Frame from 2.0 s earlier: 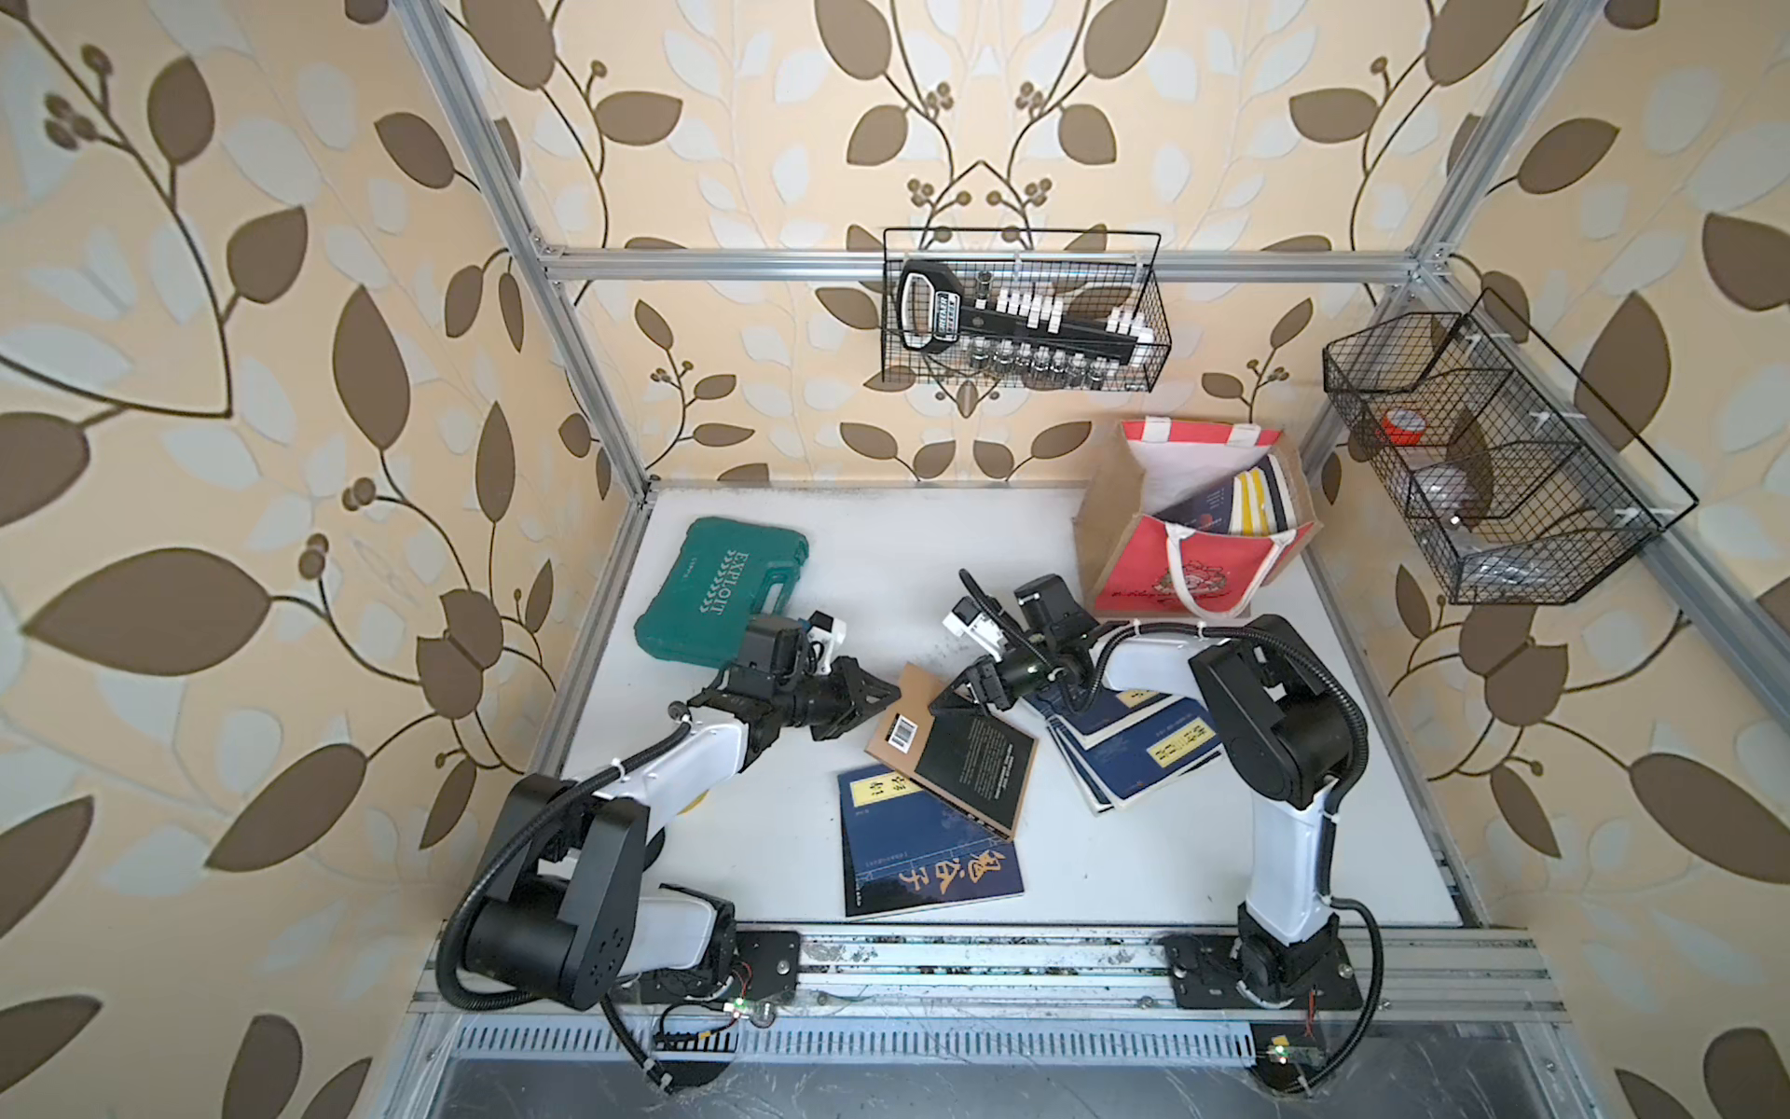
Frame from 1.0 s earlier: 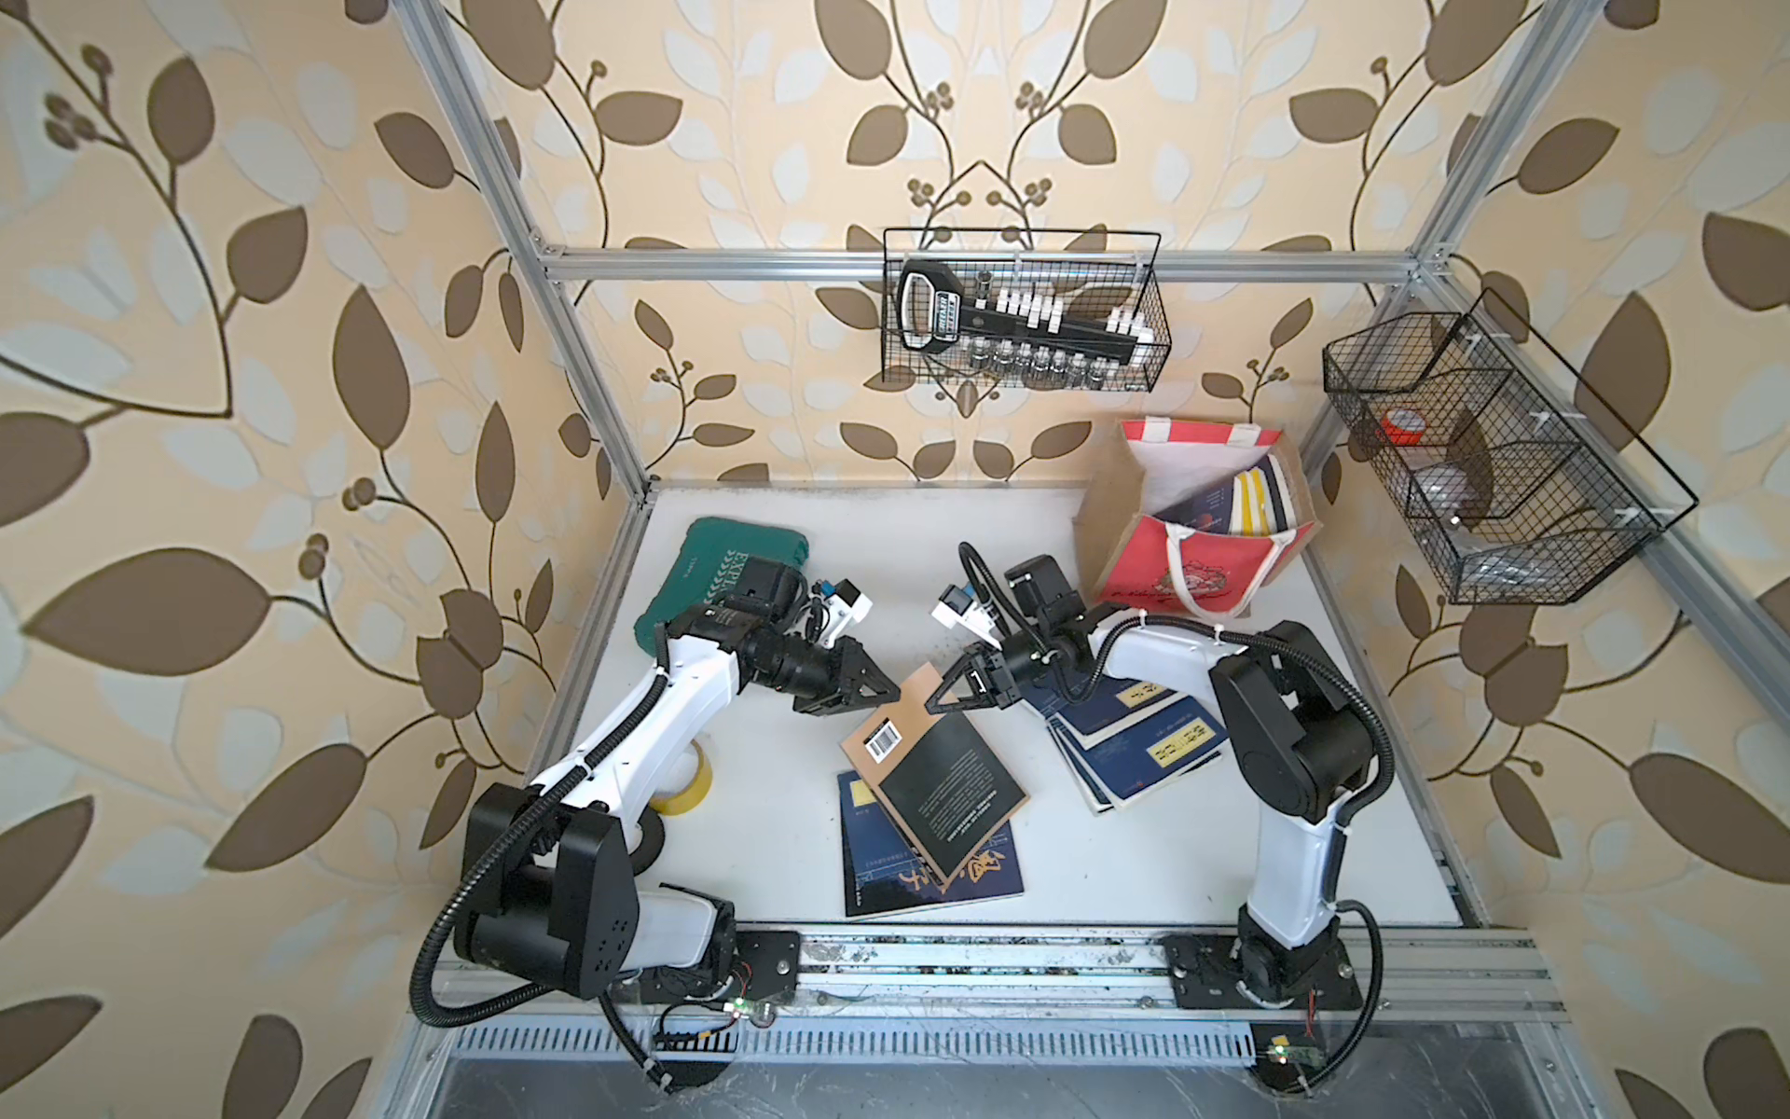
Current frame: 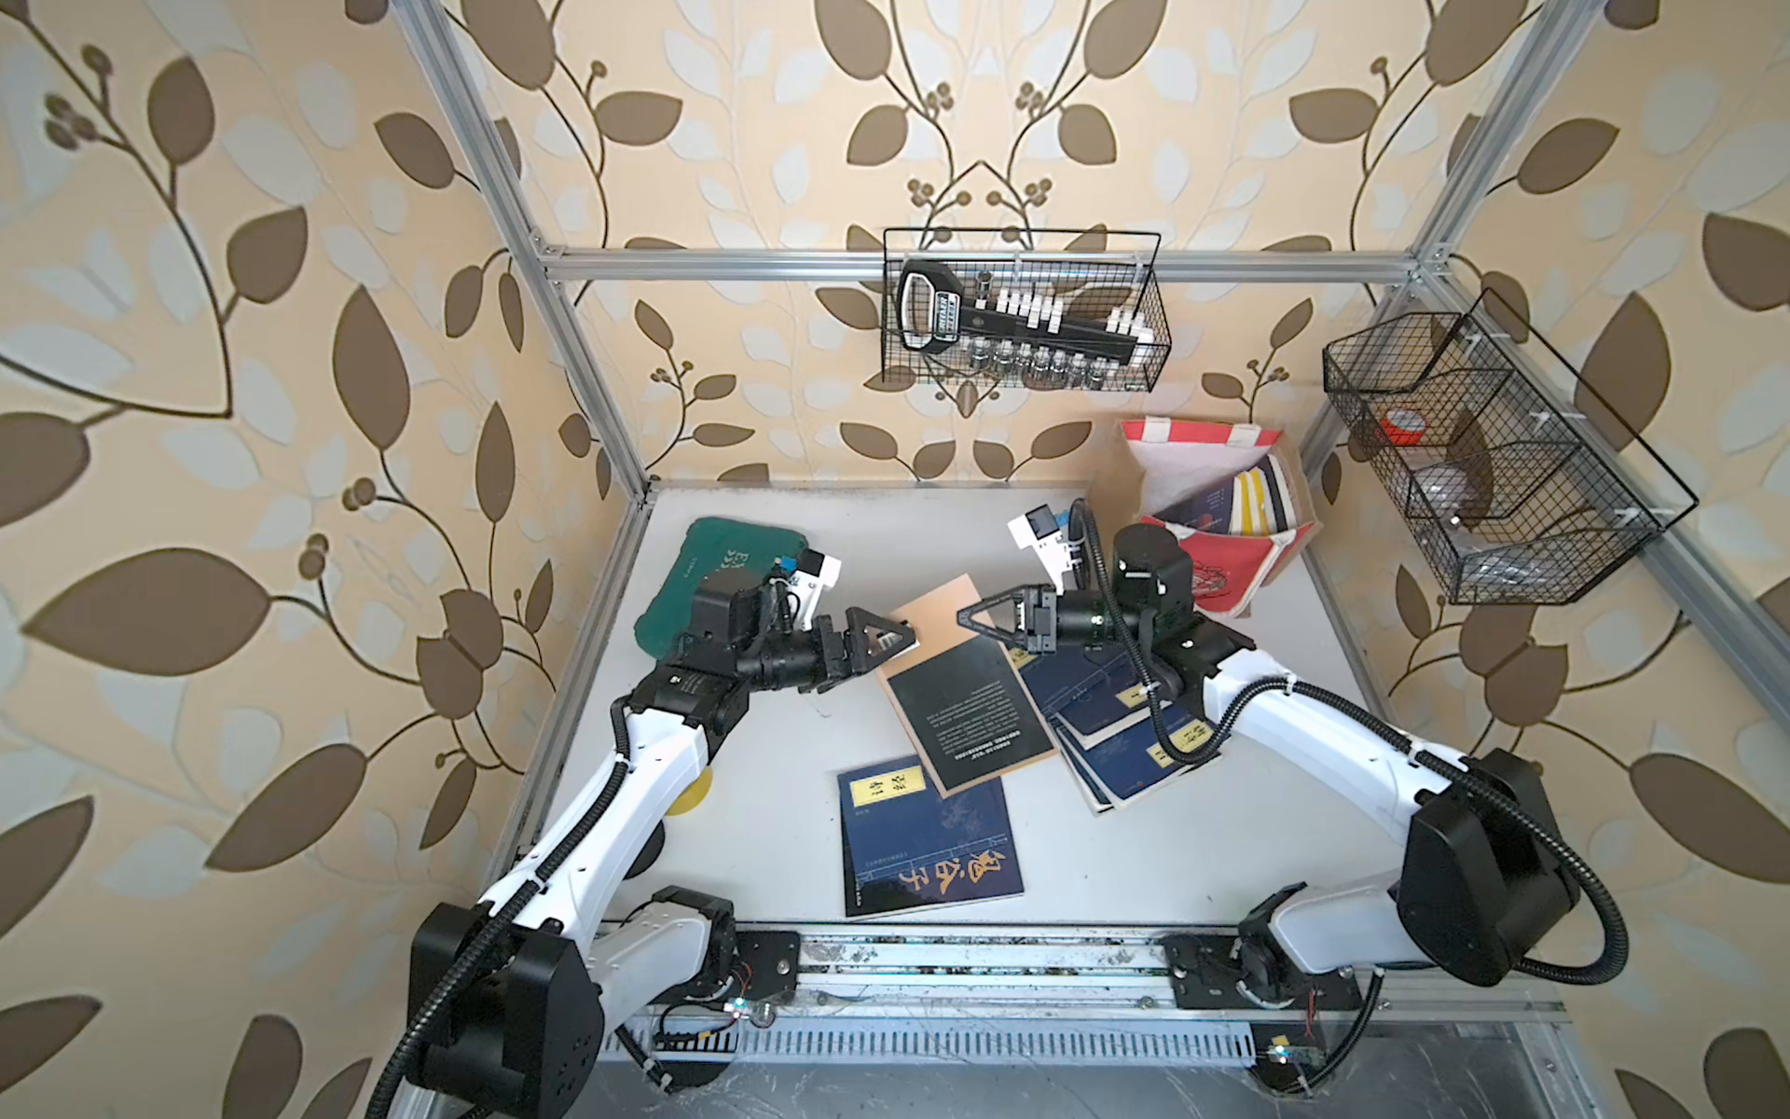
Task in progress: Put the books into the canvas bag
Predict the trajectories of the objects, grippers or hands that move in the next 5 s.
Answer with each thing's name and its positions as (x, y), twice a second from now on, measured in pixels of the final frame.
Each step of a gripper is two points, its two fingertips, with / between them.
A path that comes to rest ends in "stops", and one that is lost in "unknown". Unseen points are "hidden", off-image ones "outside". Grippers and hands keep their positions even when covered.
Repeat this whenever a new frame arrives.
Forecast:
black and tan book: (959, 685) (951, 649) (959, 656) (957, 675) (961, 680) (962, 678) (970, 659) (1101, 491) (1240, 414) (1233, 440) (1226, 466)
robot's left gripper: (878, 652)/(911, 635) (900, 661)/(915, 650) (905, 661)/(908, 658) (907, 670)/(909, 671) (910, 680)/(912, 681) (901, 669)/(905, 671) (894, 666)/(910, 671) (865, 654)/(906, 664) stops
robot's right gripper: (960, 616)/(961, 615) (973, 582)/(974, 582) (982, 580)/(984, 580) (980, 636)/(973, 628) (990, 646)/(974, 635) (1011, 649)/(993, 634) (997, 629)/(996, 627) (1152, 455)/(1154, 454) (1272, 405)/(1280, 405) (1251, 437)/(1258, 438) (1242, 454)/(1248, 455)

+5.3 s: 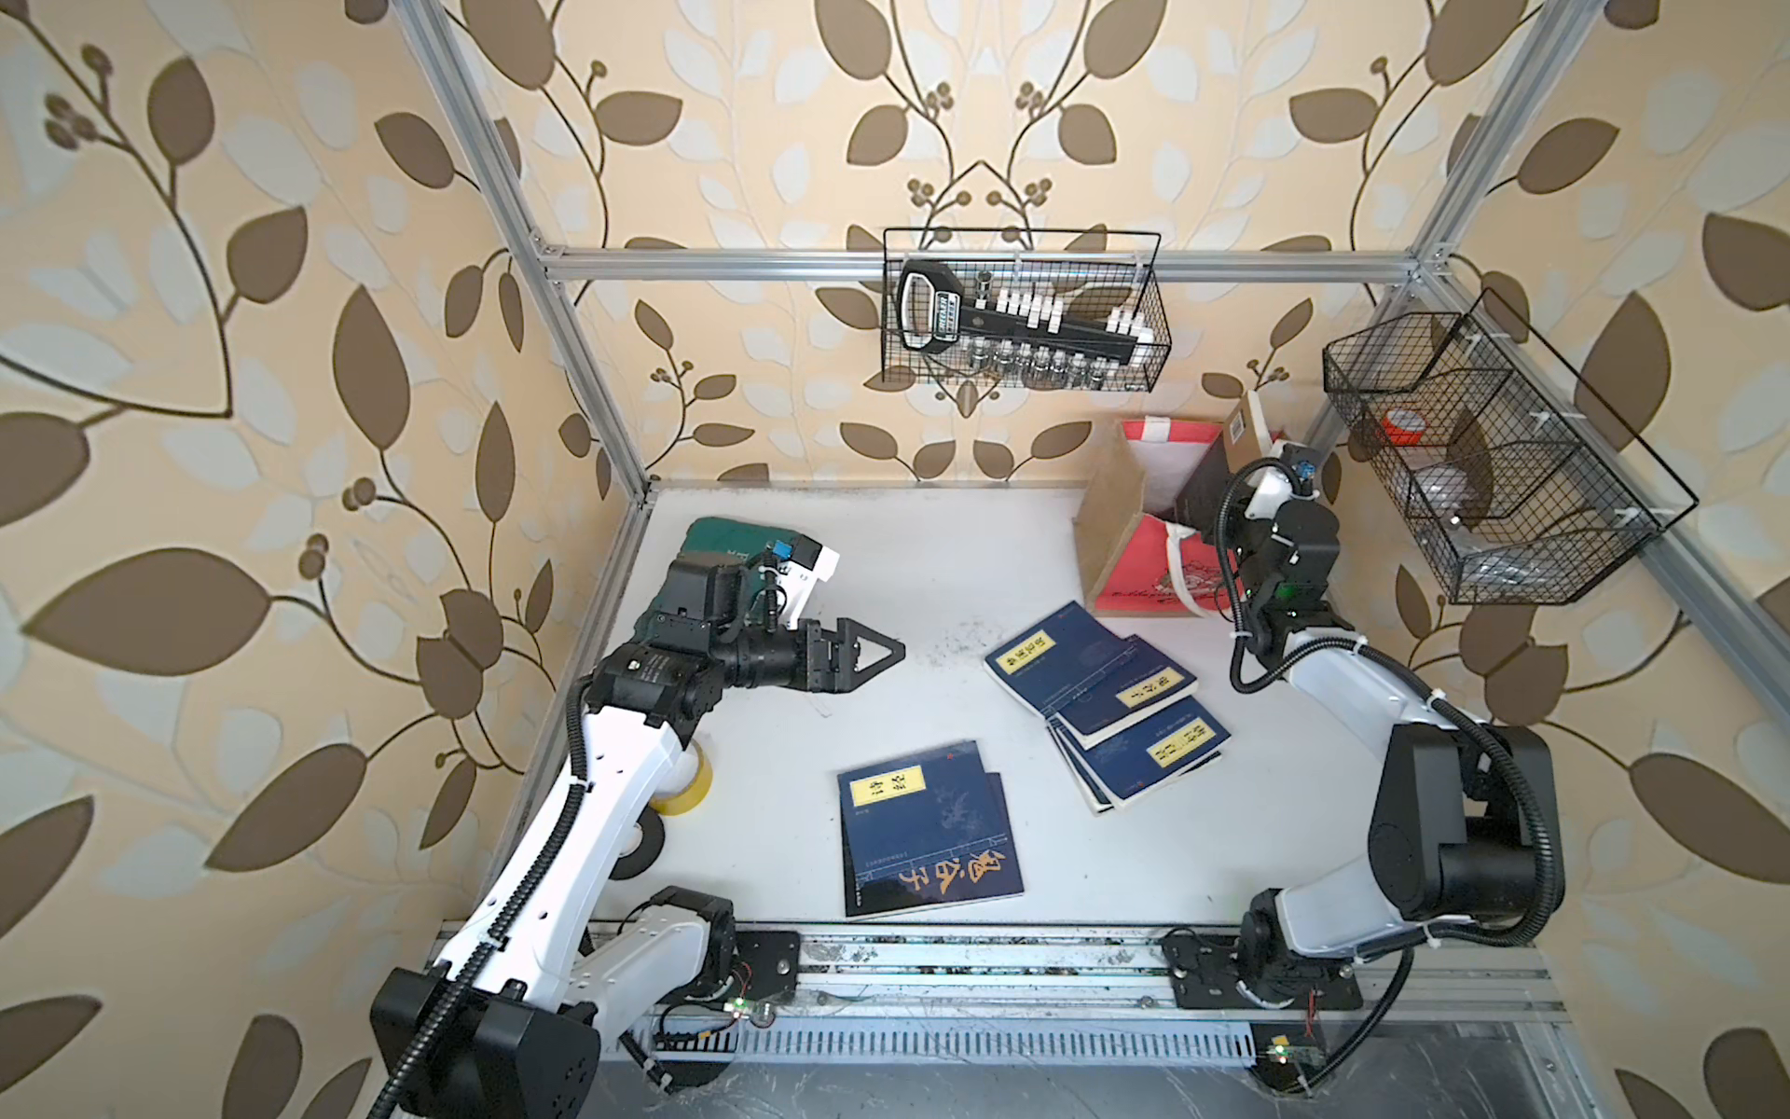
black and tan book: (1222, 481) (1213, 501) (1204, 515) stops
blue book with yellow label: (1113, 691) (1113, 691) (1113, 691) (1113, 691) (1113, 691) (1113, 691) (1113, 690) (1109, 683) (1101, 675) (1085, 665) (1060, 639)
small blue book with yellow label: (1057, 657) (1057, 657) (1057, 657) (1057, 657) (1057, 657) (1057, 657) (1057, 657) (1055, 657) (1039, 651) (982, 646) (948, 645)
robot's left gripper: (859, 648)/(901, 650) (859, 648)/(900, 648) (868, 646)/(907, 635) (889, 665)/(928, 640) (940, 673)/(986, 652) (983, 657)/(1026, 635) (1002, 649)/(1044, 629) (1002, 665)/(1043, 647) (980, 683)/(1027, 662) (970, 643)/(1019, 628) (970, 638)/(1016, 636)
robot's right gripper: (1233, 477)/(1244, 479) (1224, 455)/(1275, 465) (1165, 476)/(1232, 486) (1078, 618)/(1139, 628) (1106, 671)/(1160, 703) (1132, 684)/(1175, 726) (1122, 672)/(1154, 705) (1137, 694)/(1139, 696) (1132, 678)/(1133, 679) (1120, 669)/(1121, 669) (1104, 633)/(1105, 633)

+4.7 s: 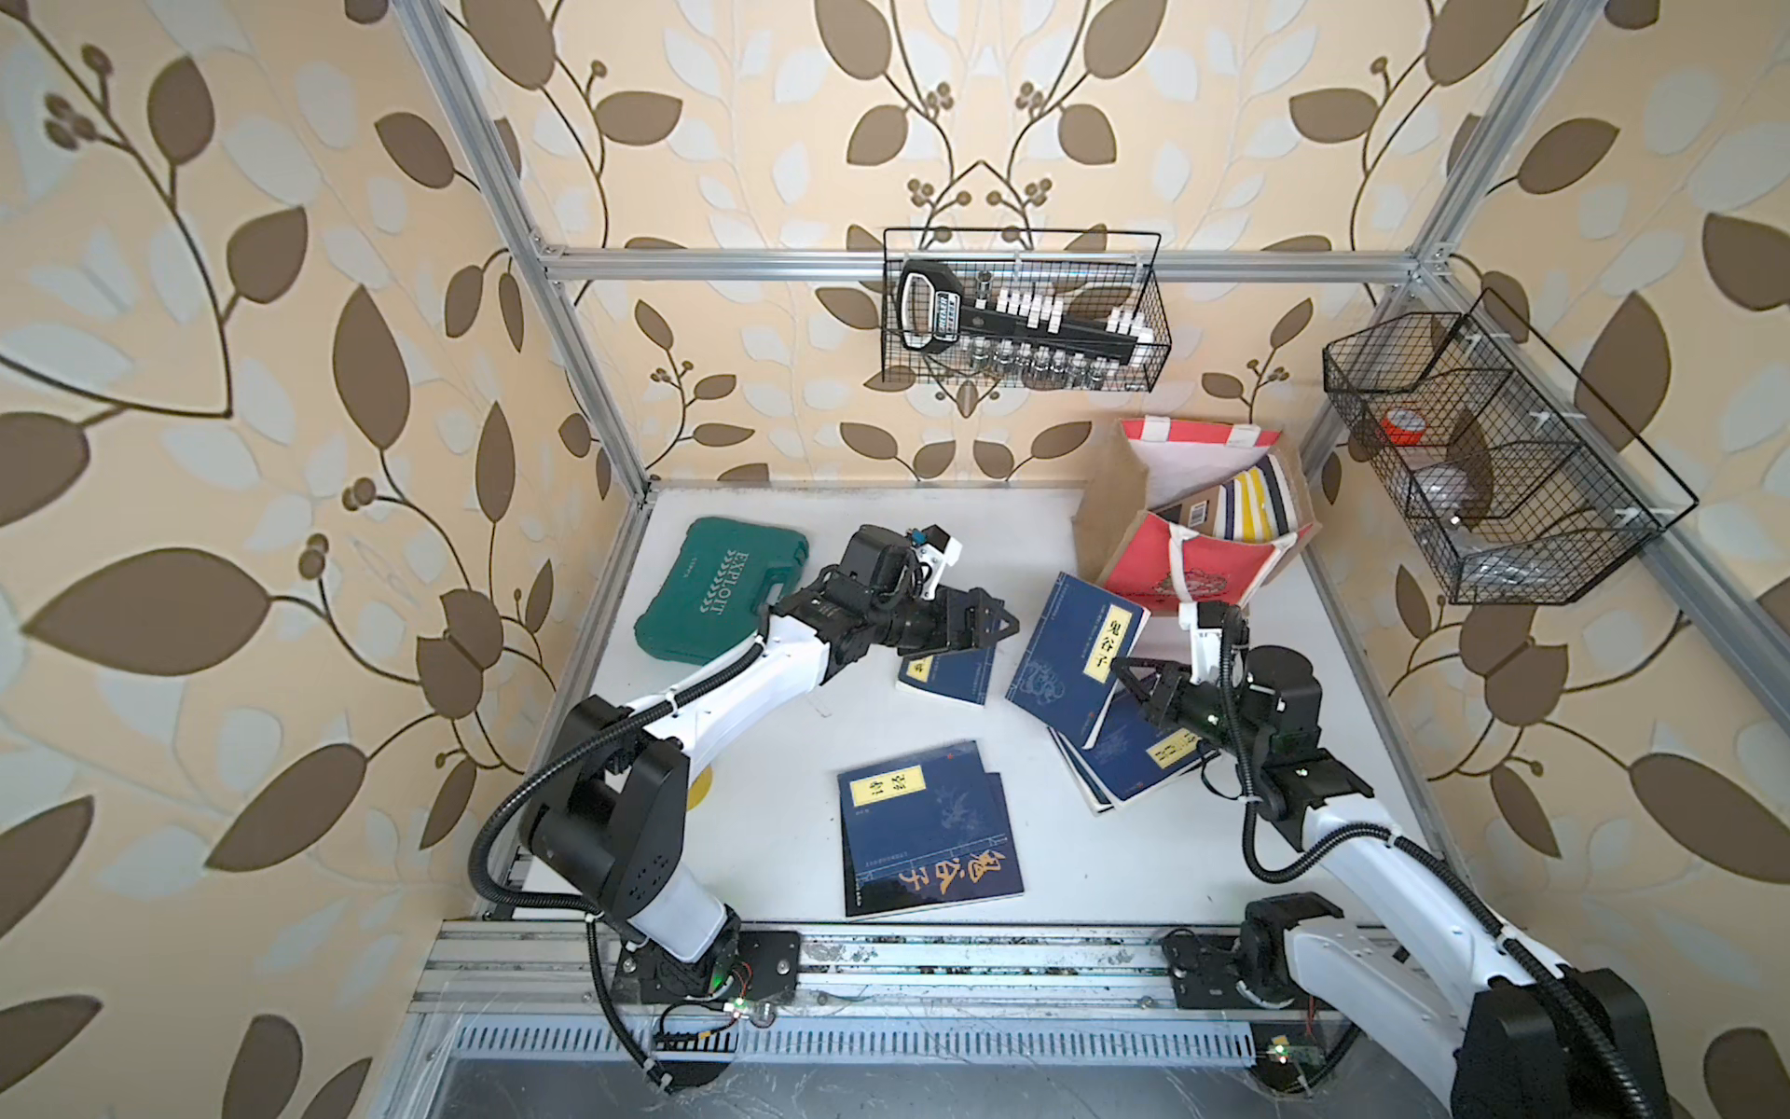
blue book with yellow label: (1077, 660) (1049, 625) (1032, 618) (998, 657) (990, 688) (1023, 623) (1143, 445) (1223, 438) (1203, 491) (1194, 512) (1189, 522)
robot's left gripper: (968, 636)/(1017, 627) (971, 641)/(1016, 641) (999, 644)/(1003, 645) (961, 682)/(965, 685) (955, 710)/(958, 714) (926, 688)/(962, 727) (879, 676)/(931, 717) (873, 666)/(926, 704) (872, 656)/(924, 684) (876, 642)/(924, 661) (883, 641)/(931, 644)
robot's right gripper: (1115, 664)/(1116, 664) (1095, 623)/(1095, 623) (1084, 621)/(1084, 620) (1064, 642)/(1053, 621) (1046, 667)/(1038, 652) (1071, 600)/(1071, 599) (1197, 423)/(1200, 423) (1253, 425)/(1258, 426) (1221, 487)/(1225, 488) (1208, 490)/(1228, 495) (1187, 469)/(1252, 485)

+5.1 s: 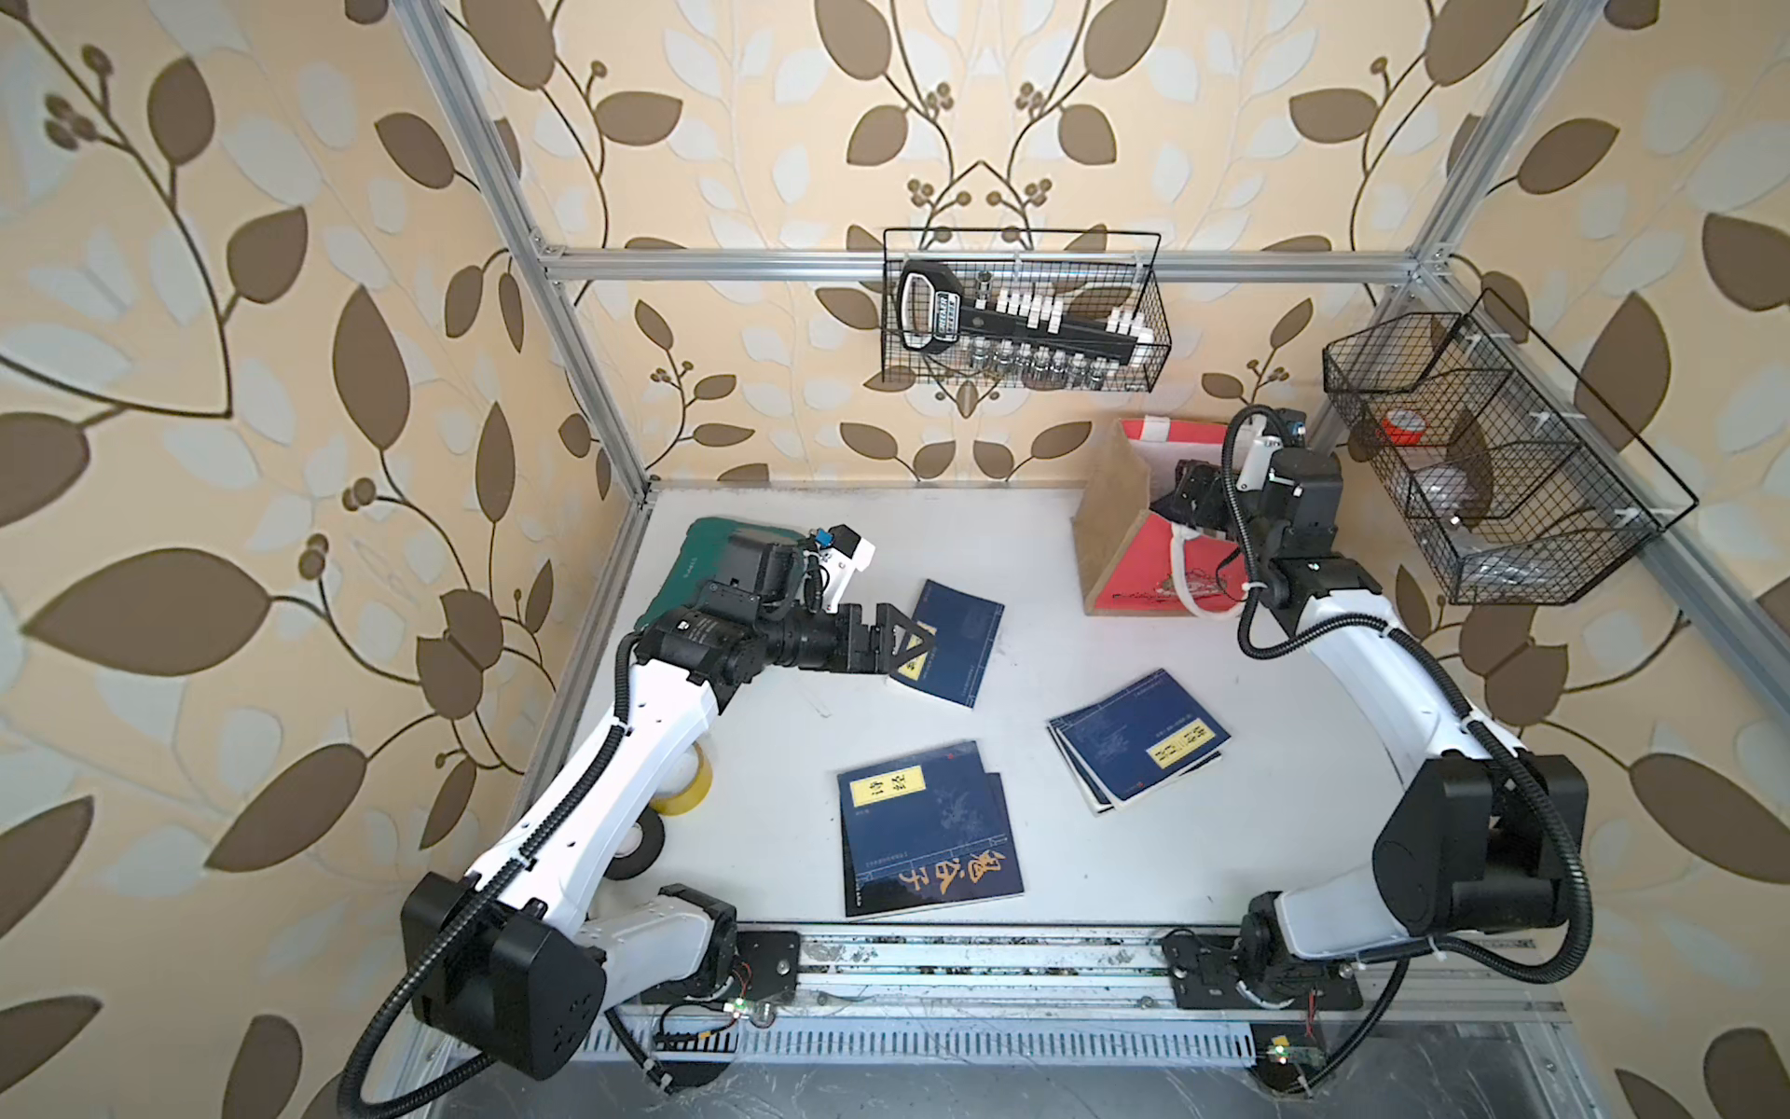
blue book with yellow label: (1138, 736) (1138, 736) (1138, 736) (1138, 736) (1102, 729) (1058, 721) (1048, 718) (1042, 710) (1035, 702) (1029, 697) (1052, 708)
blue book with QR code: (1136, 741) (1136, 741) (1136, 741) (1136, 741) (1104, 737) (1065, 731) (1057, 730) stops
robot's left gripper: (880, 642)/(930, 640) (862, 656)/(918, 642) (855, 660)/(911, 640) (852, 661)/(907, 642) (853, 660)/(908, 641) (862, 661)/(913, 641) (915, 698)/(966, 685) (946, 709)/(993, 697) (955, 701)/(1001, 693) (983, 676)/(1021, 677) (1012, 684)/(1017, 684)
robot's right gripper: (1182, 465)/(1251, 480) (1123, 496)/(1195, 503) (1060, 653)/(1128, 657) (1168, 716)/(1231, 758) (1155, 715)/(1196, 743) (1106, 705)/(1126, 712) (1080, 685)/(1123, 698) (1091, 678)/(1093, 678) (1095, 646)/(1096, 646) (1068, 637)/(1069, 637) (1067, 632)/(1069, 632)

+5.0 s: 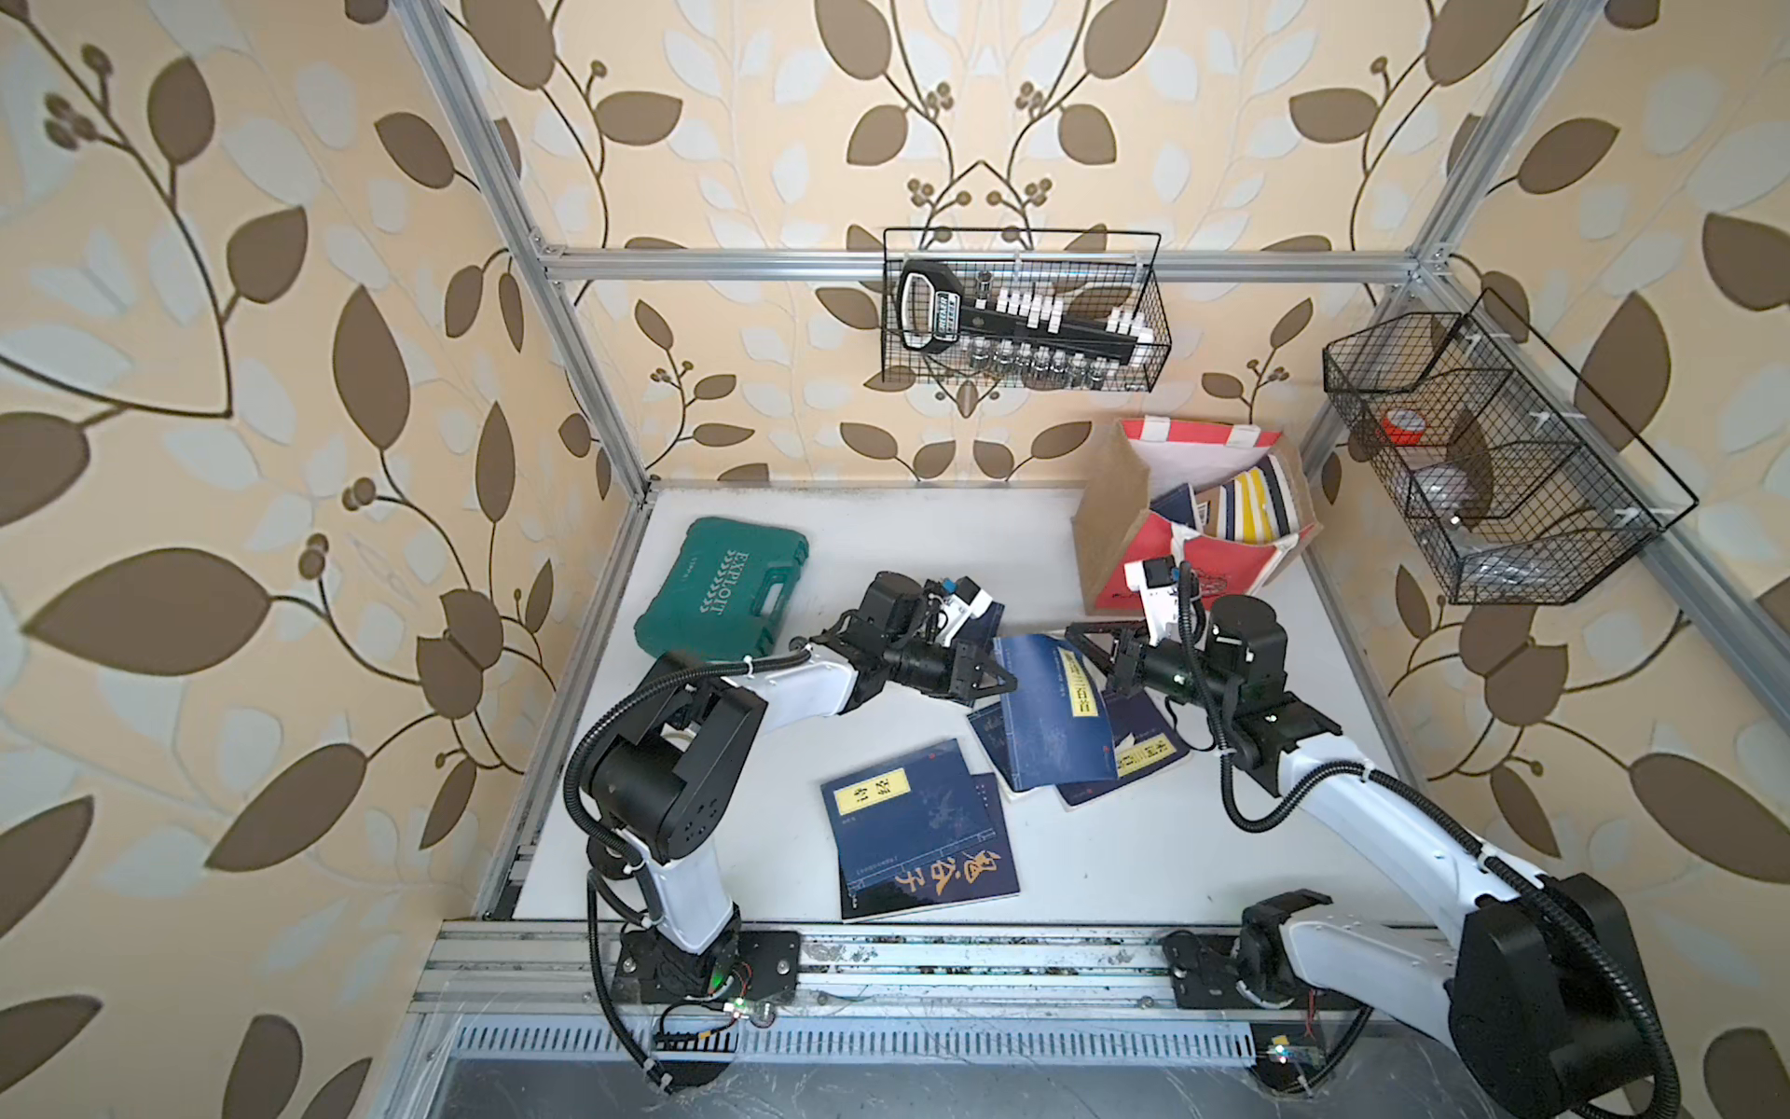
blue book with yellow label: (1052, 708) (1018, 696) (945, 674) (956, 706) (968, 739) (969, 744) (969, 728) (1015, 655) (1202, 439) (1227, 433) (1210, 471)
robot's left gripper: (1012, 684)/(1017, 684) (987, 653)/(992, 653) (914, 662)/(920, 663) (915, 698)/(920, 701) (930, 718)/(934, 722) (926, 715)/(930, 720) (922, 706)/(927, 710) (886, 666)/(936, 701) (853, 637)/(910, 663) stops
robot's right gripper: (1067, 632)/(1069, 632) (1065, 629)/(1069, 628) (1036, 652)/(1065, 633) (1018, 677)/(1030, 641) (999, 719)/(994, 674) (995, 711)/(987, 689) (996, 688)/(996, 686) (1019, 621)/(1020, 619) (1263, 414)/(1266, 415) (1275, 409)/(1279, 411) (1235, 464)/(1238, 466)

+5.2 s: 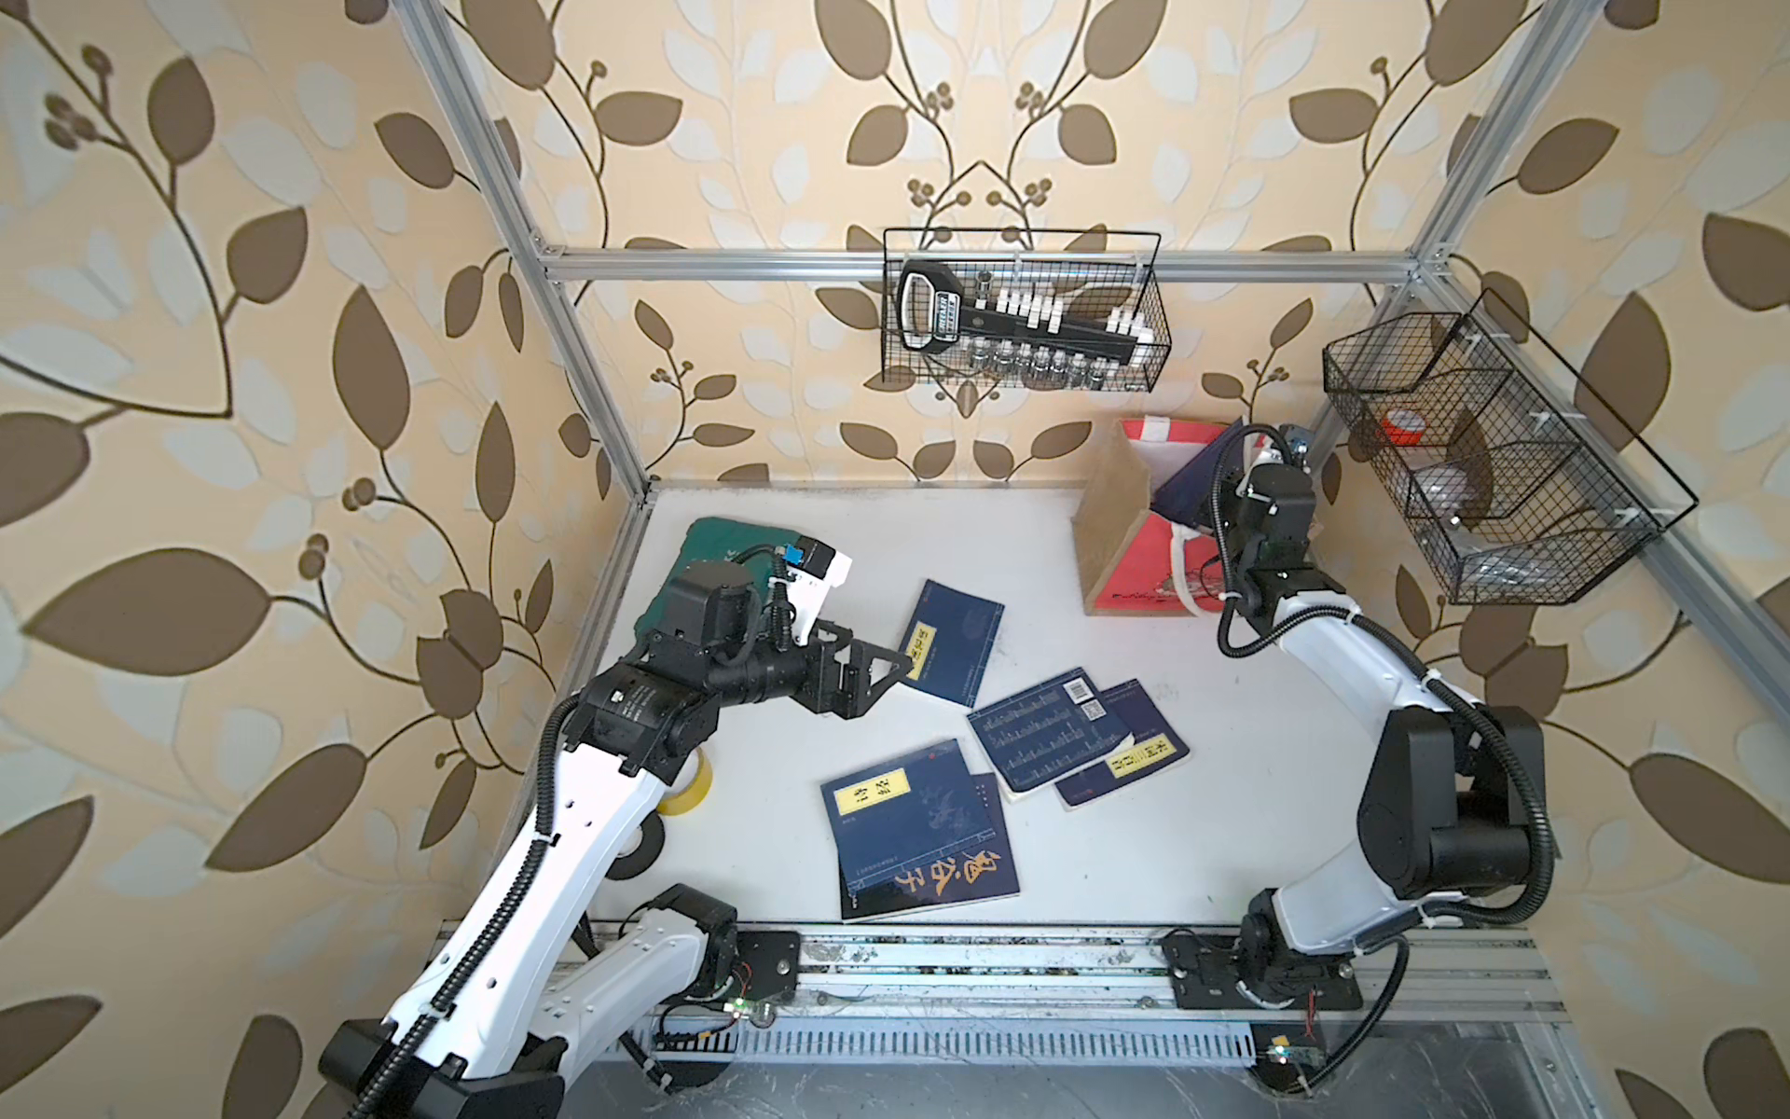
blue book with yellow label: (1203, 487) (1189, 515) stops
blue book with yellow label: (906, 811) (906, 811) (906, 811) (906, 811) (906, 811) (905, 810) (903, 803) (929, 716) (1040, 609) (1150, 502) (1239, 417)
robot's left gripper: (852, 637)/(908, 663) (853, 636)/(908, 660) (846, 634)/(903, 648) (826, 691)/(887, 677) (785, 773)/(847, 736) (798, 800)/(854, 761) (832, 786)/(863, 765) (834, 736)/(884, 710) (837, 688)/(896, 672) (833, 697)/(896, 698) (830, 693)/(894, 697)
robot's right gripper: (1234, 474)/(1237, 475) (1222, 478)/(1252, 491) (1213, 457)/(1274, 480) (1061, 569)/(1122, 559) (937, 758)/(977, 726) (925, 787)/(962, 761) (933, 772)/(937, 769) (964, 686)/(966, 685) (1107, 497)/(1109, 497) (1279, 398)/(1282, 399) (1269, 411)/(1272, 411)

